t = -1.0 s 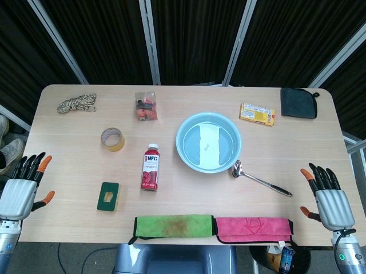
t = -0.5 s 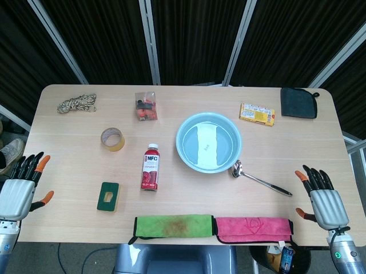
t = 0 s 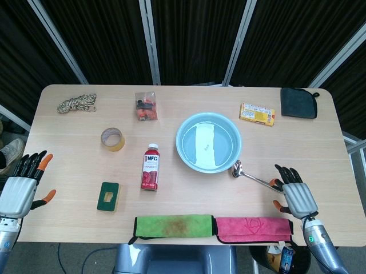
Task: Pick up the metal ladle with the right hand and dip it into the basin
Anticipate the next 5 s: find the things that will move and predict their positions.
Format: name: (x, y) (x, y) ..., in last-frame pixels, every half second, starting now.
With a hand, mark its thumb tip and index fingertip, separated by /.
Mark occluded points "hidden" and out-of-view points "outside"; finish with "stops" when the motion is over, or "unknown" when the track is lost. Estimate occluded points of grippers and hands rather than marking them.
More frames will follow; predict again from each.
right robot hand: (274, 201)/(270, 184) (266, 197)/(262, 182) (257, 196)/(252, 182) (256, 190)/(252, 176) (258, 184)/(255, 170) (264, 185)/(261, 170) (266, 188)/(264, 174) (265, 189)/(263, 179) (263, 189)/(262, 181) (264, 186)/(263, 182) (268, 184)/(266, 180)

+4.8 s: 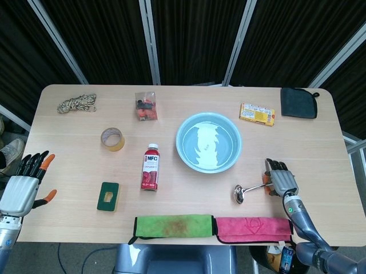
metal ladle with black handle: (262, 187) (265, 185) (272, 183) (278, 178) (275, 166) (260, 154) (239, 150) (229, 145) (225, 146) stops
left robot hand: (56, 190)/(54, 155) (57, 191)/(55, 156) (58, 192)/(56, 157) (58, 193)/(57, 157) (56, 192)/(54, 156) (53, 189)/(50, 153) (51, 187)/(48, 151) (50, 185)/(45, 149) stops
right robot hand: (265, 184)/(264, 181) (270, 183)/(269, 180) (278, 183)/(277, 179) (284, 179)/(283, 174) (281, 166)/(279, 162) (265, 153)/(263, 149) (246, 149)/(244, 145) (236, 144)/(234, 141) (233, 145)/(231, 141) (234, 148)/(232, 145) (234, 148)/(233, 144)

